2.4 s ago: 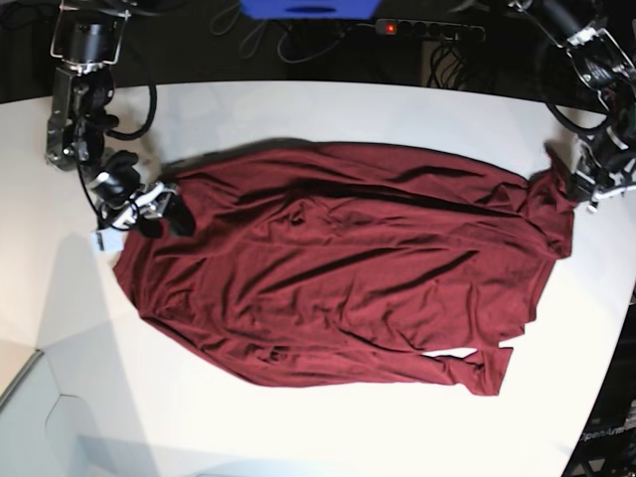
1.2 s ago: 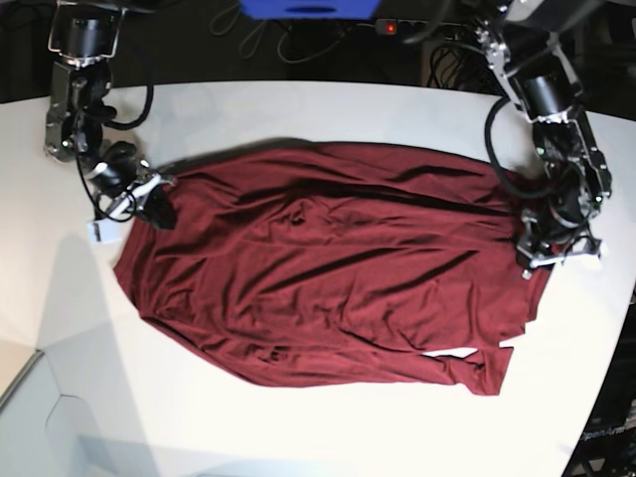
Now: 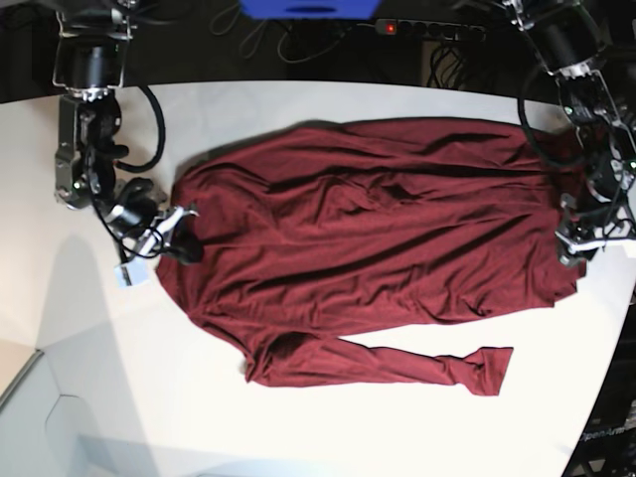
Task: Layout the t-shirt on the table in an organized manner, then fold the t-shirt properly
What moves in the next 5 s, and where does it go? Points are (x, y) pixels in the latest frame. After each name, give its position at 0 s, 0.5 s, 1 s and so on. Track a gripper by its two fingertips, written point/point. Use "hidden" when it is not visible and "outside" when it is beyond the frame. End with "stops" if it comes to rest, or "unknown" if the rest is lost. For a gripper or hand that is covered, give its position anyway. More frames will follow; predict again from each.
robot's left gripper: (579, 253)/(567, 270) (574, 278)/(562, 296) (577, 268)/(566, 286) (558, 316)/(543, 332) (548, 310)/(532, 325) (546, 295)/(531, 309) (539, 302)/(538, 303) (541, 296)/(541, 296) (565, 218)/(565, 219) (557, 211)/(540, 225) (583, 238)/(572, 259)
robot's right gripper: (202, 262)/(201, 262) (237, 269)/(224, 271) (226, 263)/(212, 265) (226, 263)/(212, 264) (226, 263)/(212, 264) (226, 263)/(212, 264) (226, 263)/(212, 264) (226, 263)/(212, 264) (226, 263)/(212, 264) (227, 264)/(214, 265) (231, 264)/(218, 266)

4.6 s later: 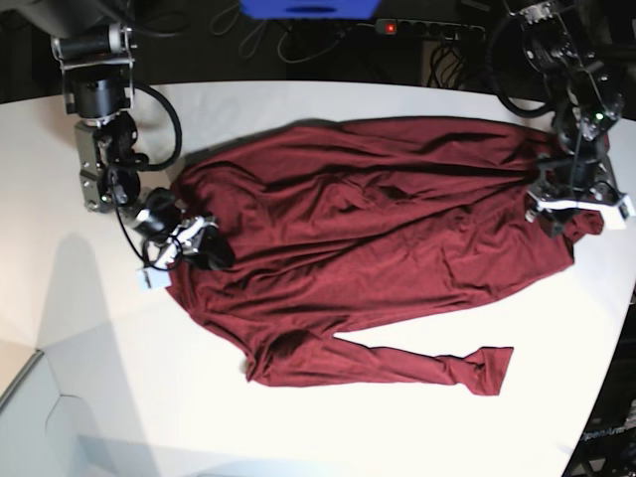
dark red long-sleeved t-shirt: (370, 233) (370, 233) (370, 233) (371, 233) (372, 233) (372, 236) (372, 237) (372, 237) (372, 237) (374, 241) (378, 247)
robot's left gripper: (570, 220)/(552, 236) (579, 248)/(569, 269) (571, 258)/(559, 277) (567, 257)/(560, 268) (583, 290)/(582, 291) (583, 318)/(577, 327) (577, 309)/(569, 321) (575, 310)/(567, 323) (560, 318)/(560, 318) (591, 390)/(590, 391) (585, 429)/(584, 429)
robot's right gripper: (230, 264)/(217, 265) (231, 264)/(217, 265) (231, 264)/(217, 265) (230, 263)/(217, 265) (230, 263)/(217, 264) (230, 263)/(217, 264) (230, 263)/(217, 264) (230, 263)/(216, 264) (230, 263)/(216, 264) (228, 263)/(215, 264) (218, 253)/(204, 256)

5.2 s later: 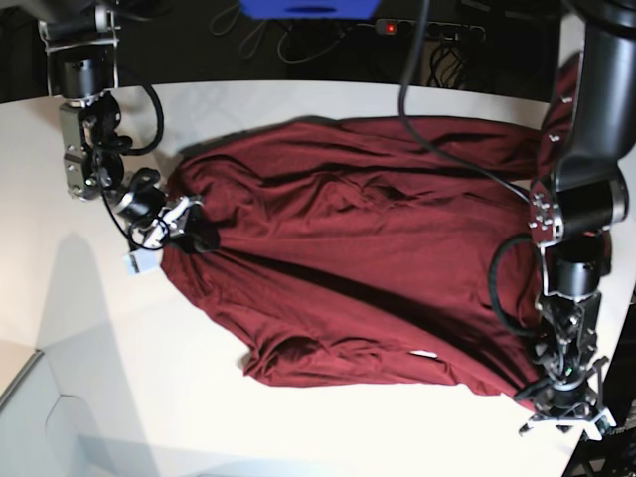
dark red long-sleeved t-shirt: (380, 249) (382, 249) (382, 250) (382, 250) (383, 250) (388, 246) (389, 243) (391, 239) (391, 236) (384, 236) (377, 235)
robot's left gripper: (567, 431)/(565, 433) (584, 401)/(561, 418) (606, 270)/(589, 288) (591, 262)/(579, 275) (596, 248)/(595, 249) (633, 201)/(632, 202) outside/(634, 170) (626, 174)/(623, 180) (632, 197)/(629, 204) outside/(634, 242) (618, 283)/(614, 290)
robot's right gripper: (214, 247)/(200, 250) (213, 246)/(199, 249) (217, 247)/(203, 250) (218, 247)/(205, 250) (218, 247)/(205, 250) (218, 247)/(204, 250) (218, 247)/(204, 250) (207, 247)/(193, 250) (163, 254)/(149, 253) (140, 251)/(127, 249) (140, 267)/(126, 266)

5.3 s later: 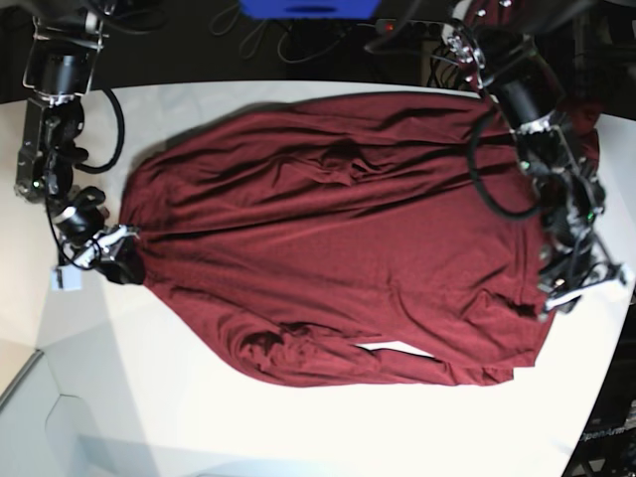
robot's left gripper: (565, 312)/(561, 319) (543, 318)/(537, 324) (544, 320)/(534, 332) (550, 318)/(534, 337) (537, 324)/(518, 341) (534, 328)/(523, 338) (527, 321)/(525, 323) (546, 352)/(545, 352) (576, 346)/(576, 346) (576, 327)/(574, 329) (595, 325)/(577, 345)
robot's right gripper: (142, 286)/(127, 286) (143, 287)/(129, 287) (150, 283)/(135, 283) (151, 275)/(136, 275) (150, 276)/(136, 275) (149, 276)/(135, 275) (150, 269)/(135, 269) (149, 269)/(135, 269) (149, 269)/(135, 269) (149, 270)/(135, 270) (162, 308)/(148, 308)

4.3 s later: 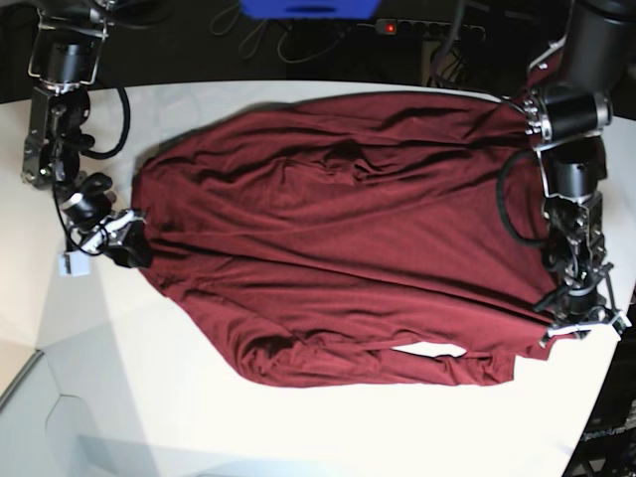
dark red long-sleeved t-shirt: (376, 235) (376, 235) (376, 235) (375, 235) (361, 235) (347, 235) stops
robot's left gripper: (580, 342)/(579, 342) (589, 310)/(571, 329) (553, 346)/(533, 365) (544, 340)/(522, 357) (542, 341)/(520, 358) (525, 338)/(501, 353) (506, 306)/(481, 316) (535, 289)/(511, 299) (544, 322)/(520, 333) (536, 307)/(509, 315) (530, 263)/(505, 271)
robot's right gripper: (149, 269)/(135, 269) (147, 292)/(132, 292) (200, 321)/(199, 321) (193, 313)/(193, 313) (134, 311)/(133, 311) (140, 321)/(140, 321) (141, 320)/(140, 320) (140, 320)/(140, 320) (148, 341)/(142, 339) (122, 295)/(107, 293) (163, 254)/(149, 252)

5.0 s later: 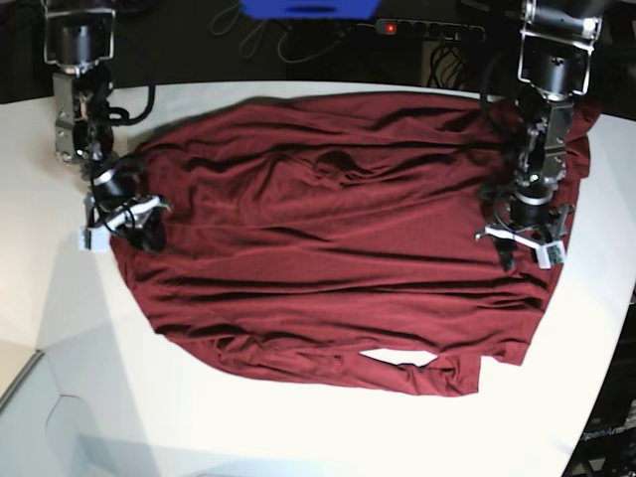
dark red long-sleeved t-shirt: (349, 236) (349, 242) (350, 247) (351, 252) stops
robot's left gripper: (529, 263)/(503, 271) (545, 283)/(521, 293) (540, 318)/(516, 328) (551, 306)/(526, 318) (568, 249)/(543, 261) (601, 149)/(577, 162) (598, 113)/(575, 126) (584, 118)/(561, 131) (574, 128)/(563, 135) (574, 157)/(574, 157) (611, 191)/(611, 192)
robot's right gripper: (162, 252)/(147, 249) (151, 303)/(137, 299) (138, 319)/(124, 315) (107, 318)/(92, 315) (98, 256)/(83, 252) (182, 226)/(158, 228) (188, 203)/(165, 205) (188, 201)/(164, 203) (188, 201)/(164, 204) (187, 202)/(163, 204) (196, 200)/(173, 202)

